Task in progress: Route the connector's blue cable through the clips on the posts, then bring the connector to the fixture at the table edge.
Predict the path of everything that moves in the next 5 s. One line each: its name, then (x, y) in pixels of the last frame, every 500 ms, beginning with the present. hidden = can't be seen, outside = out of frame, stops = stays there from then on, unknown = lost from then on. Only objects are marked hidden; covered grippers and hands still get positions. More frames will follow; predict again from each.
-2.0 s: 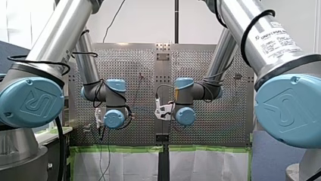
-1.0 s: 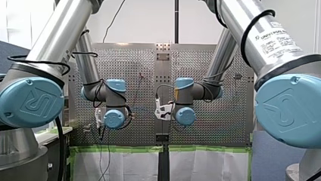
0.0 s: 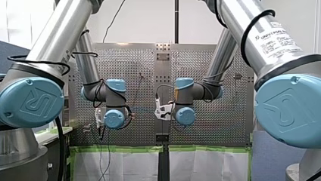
robot's right gripper: (172, 107) (172, 107) (172, 107) (172, 107) (172, 107) (172, 107) (172, 107) (172, 107) (172, 107) (172, 108) (171, 114)

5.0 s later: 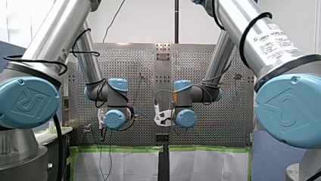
blue cable with connector: (115, 132) (115, 133) (115, 136) (116, 132) (115, 126) (113, 120) (114, 116) (115, 112) (117, 110) stops
robot's left gripper: (130, 112) (132, 115) (130, 124) (134, 117) (128, 109) (126, 98) (123, 82) (124, 78) (127, 78) (126, 75) (125, 75)
robot's right gripper: (171, 114) (171, 114) (171, 114) (171, 106) (171, 85) (173, 76) (173, 81) (178, 79) (179, 76) (181, 74) (183, 74)

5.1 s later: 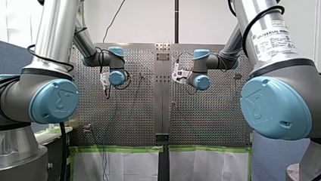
blue cable with connector: (117, 107) (118, 107) (120, 107) (121, 107) (122, 107) (122, 106) (122, 106) (122, 106) (123, 106) (125, 105) (130, 106)
robot's left gripper: (125, 76) (127, 74) (129, 76) (131, 77) (130, 75) (129, 76) (131, 75) (130, 77) (127, 83) (130, 79) (131, 77)

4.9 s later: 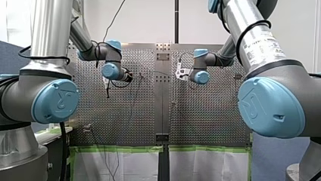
robot's left gripper: (130, 77) (133, 79) (134, 78) (136, 79) (141, 72) (149, 75) (157, 69) (157, 72) (154, 74) (150, 72) (148, 74)

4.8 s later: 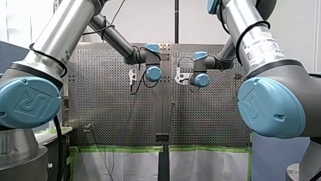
robot's left gripper: (149, 76) (148, 73) (152, 77) (150, 78) (153, 77) (153, 75) (152, 75) (153, 75) (153, 75) (152, 81) (154, 85)
robot's right gripper: (185, 78) (185, 78) (185, 78) (185, 78) (187, 78) (187, 79) (187, 79) (187, 79) (187, 79) (187, 84) (187, 86)

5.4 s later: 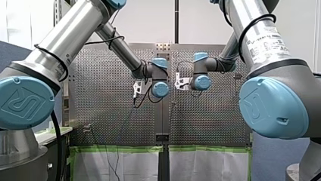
blue cable with connector: (131, 108) (131, 110) (129, 114) (127, 118) (127, 122) (128, 123) stops
robot's left gripper: (154, 90) (153, 94) (155, 97) (157, 99) (158, 105) (157, 104) (158, 106) (160, 104) stops
robot's right gripper: (187, 84) (187, 90) (189, 97) (195, 99) (198, 102) (199, 101) (200, 103) (202, 102) (204, 105) stops

